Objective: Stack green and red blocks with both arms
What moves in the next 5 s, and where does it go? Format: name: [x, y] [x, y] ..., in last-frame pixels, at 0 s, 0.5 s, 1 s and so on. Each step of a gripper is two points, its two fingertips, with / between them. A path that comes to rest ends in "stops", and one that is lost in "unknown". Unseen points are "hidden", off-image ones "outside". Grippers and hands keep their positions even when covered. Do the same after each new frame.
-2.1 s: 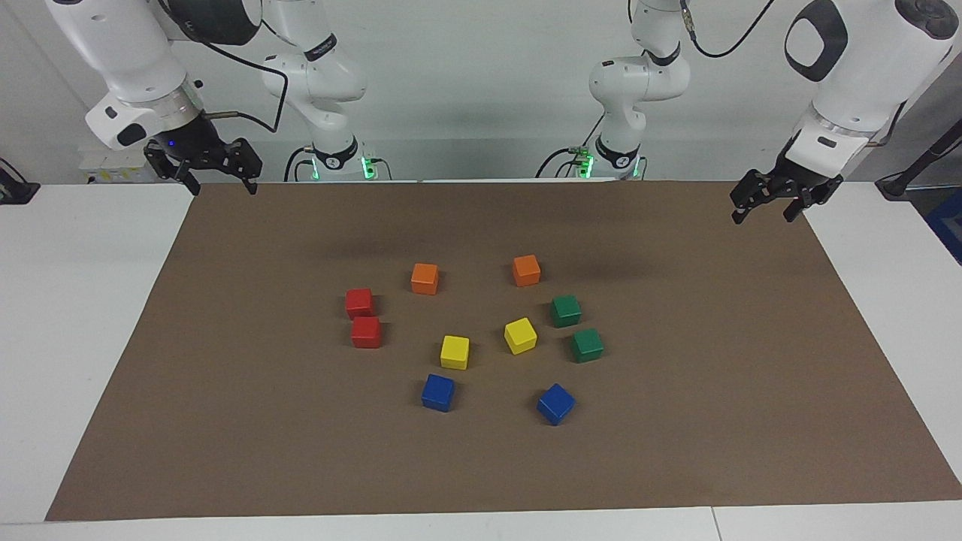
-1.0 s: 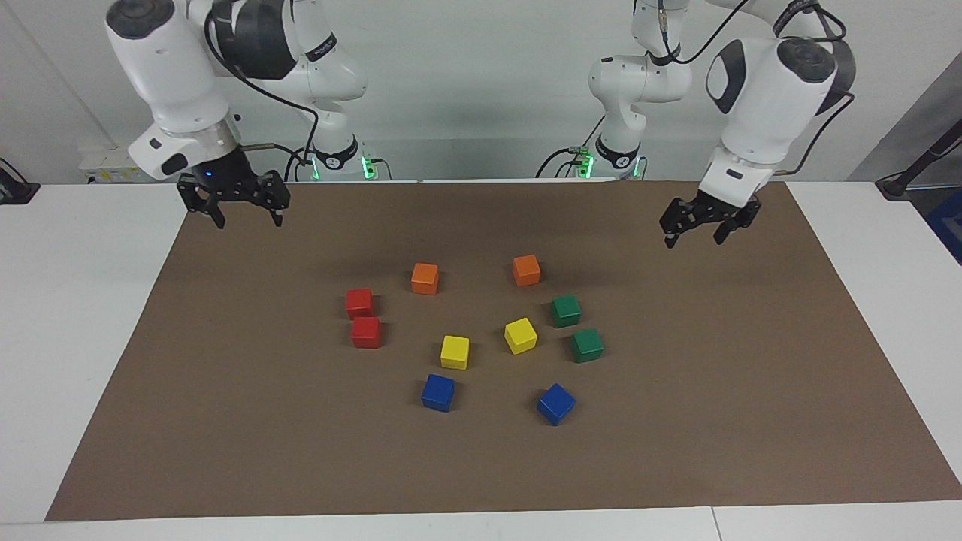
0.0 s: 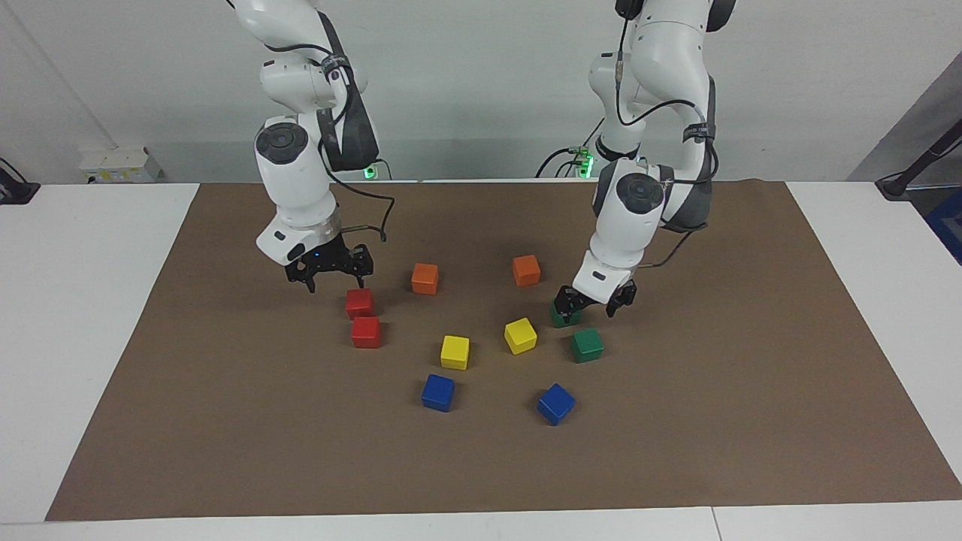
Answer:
red block: [359, 304] [359, 304] [359, 304] [359, 304] [356, 304] [301, 315] [260, 328] [259, 332] [263, 331] stops
green block: [565, 310] [565, 310] [568, 311] [569, 312] [605, 311] [706, 296] [756, 290] [750, 294] stops
robot's left gripper: [565, 322]/[604, 317] [558, 325]/[596, 320] [556, 325]/[587, 320] [558, 324]/[580, 321] [599, 325]/[621, 320] [731, 302]/[754, 299] [743, 301]/[766, 299] [740, 304]/[762, 304] [736, 310]/[758, 310] [737, 308]/[778, 311] [657, 325]/[698, 320]
robot's right gripper: [315, 291]/[360, 288] [326, 299]/[369, 295] [332, 299]/[373, 295] [335, 304]/[375, 300] [344, 307]/[368, 305] [275, 315]/[302, 313] [244, 330]/[269, 327] [247, 332]/[272, 330] [244, 331]/[285, 327] [284, 321]/[332, 316] [327, 328]/[372, 324]

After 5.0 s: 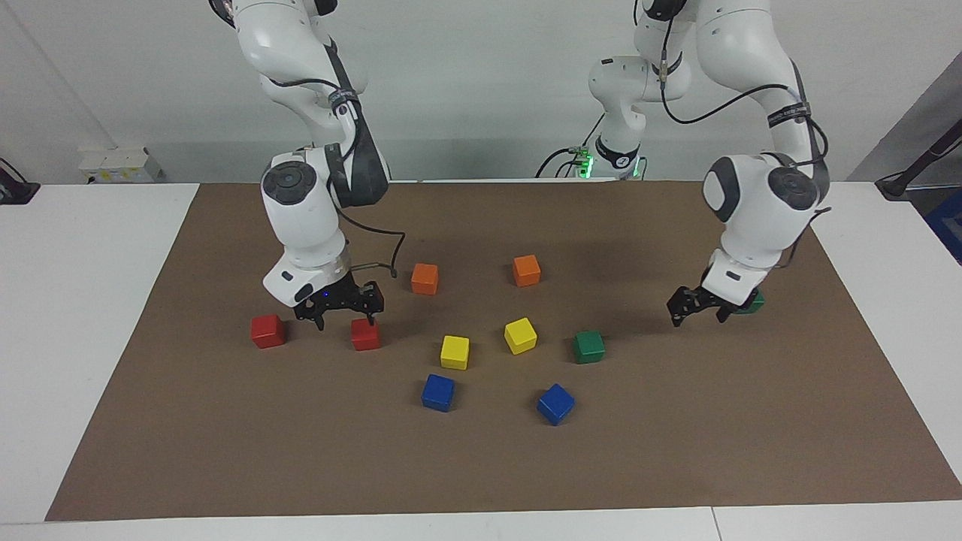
red block: [365, 334] [365, 334] [365, 334] [349, 331] [297, 321] [258, 316] [251, 319] [255, 319] stops
green block: [589, 346] [589, 346] [589, 347] [594, 349] [644, 338] [728, 308] [769, 288] stops
robot's left gripper: [649, 325]/[690, 321] [584, 341]/[624, 336] [577, 355]/[618, 351] [579, 359]/[605, 356] [619, 357]/[643, 353] [739, 306]/[764, 305] [758, 298]/[782, 299] [749, 296]/[772, 296] stops
robot's right gripper: [328, 329]/[374, 324] [333, 330]/[377, 326] [337, 333]/[379, 329] [345, 334]/[375, 331] [283, 318]/[310, 315] [239, 314]/[266, 311] [240, 317]/[266, 314] [243, 317]/[269, 314] stops

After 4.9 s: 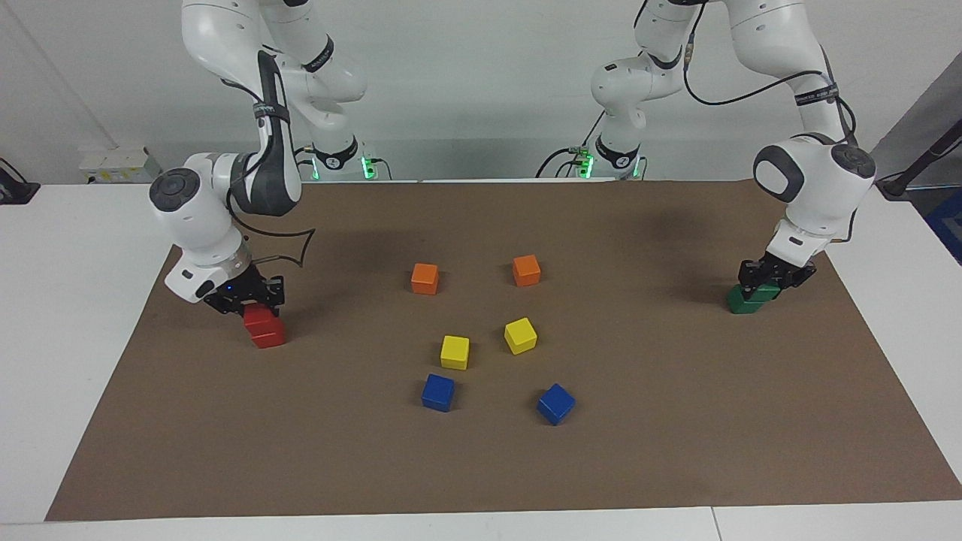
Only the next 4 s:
robot's left gripper: [749, 297]/[772, 297] [746, 296]/[775, 297] [746, 292]/[787, 293] [782, 265]/[826, 263] [768, 224]/[811, 220] [738, 213]/[782, 209] [733, 211]/[779, 208] [743, 207]/[790, 203] [742, 208]/[790, 204]
robot's right gripper: [248, 317]/[273, 313] [247, 318]/[273, 314] [247, 318]/[273, 314] [235, 316]/[280, 310] [231, 305]/[278, 298] [213, 233]/[266, 226] [207, 207]/[262, 202] stops

